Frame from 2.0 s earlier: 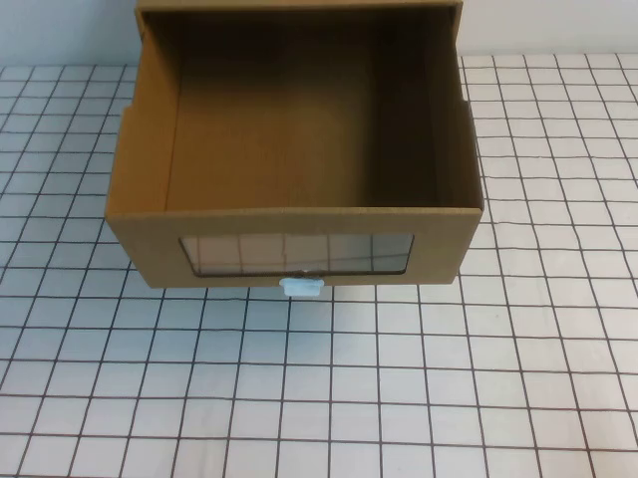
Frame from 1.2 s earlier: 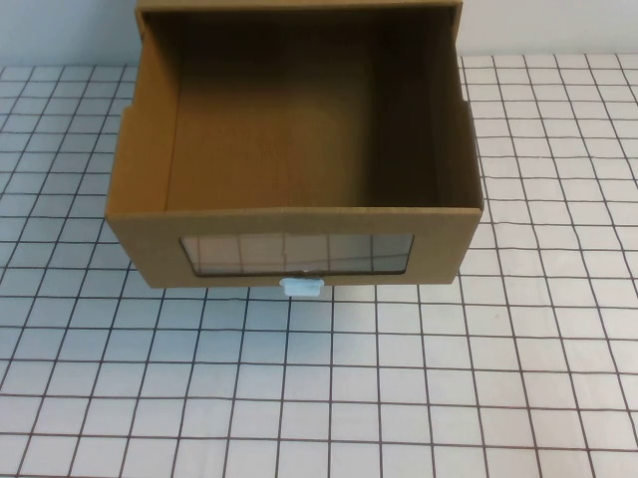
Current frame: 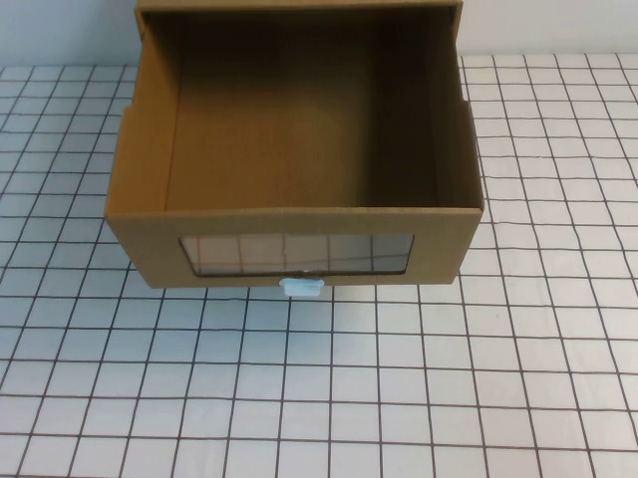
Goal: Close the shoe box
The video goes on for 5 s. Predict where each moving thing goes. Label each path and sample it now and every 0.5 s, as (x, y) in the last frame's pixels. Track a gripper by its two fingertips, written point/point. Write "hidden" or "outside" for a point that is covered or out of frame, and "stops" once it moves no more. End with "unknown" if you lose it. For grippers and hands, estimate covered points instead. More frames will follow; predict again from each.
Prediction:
brown cardboard shoe box drawer: (294, 149) (294, 149) (294, 149) (294, 149) (294, 149) (294, 149) (294, 149) (296, 152) (297, 154) (299, 143) (302, 111)
right gripper: outside outside outside outside outside outside (480, 131)/(477, 107) (388, 236)/(386, 202) (297, 341)/(294, 297) (239, 360)/(239, 316) (232, 251)/(239, 219)

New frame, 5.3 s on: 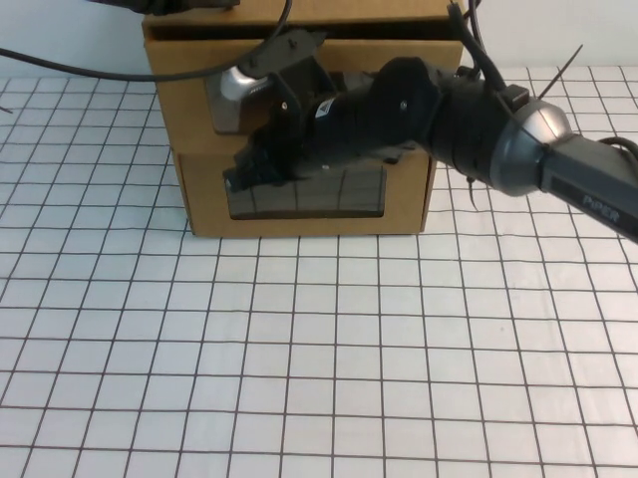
brown cardboard shoe box drawer: (304, 92) (304, 86) (304, 85) (308, 84) (310, 83) (309, 83) (309, 81) (309, 75) (308, 70) stops
left gripper: (238, 4)/(236, 0) (238, 4)/(236, 0) (237, 4)/(235, 0) (236, 5)/(234, 0) (234, 6)/(232, 0) (232, 7)/(230, 0) (224, 9)/(224, 0) (215, 11)/(215, 1) outside (113, 119)/(108, 88) outside
right gripper: (228, 185)/(239, 161) (228, 177)/(235, 149) (231, 160)/(229, 145) (254, 141)/(249, 130) (274, 118)/(268, 106) (289, 109)/(283, 97) (306, 102)/(300, 90) (317, 91)/(310, 78) outside outside outside

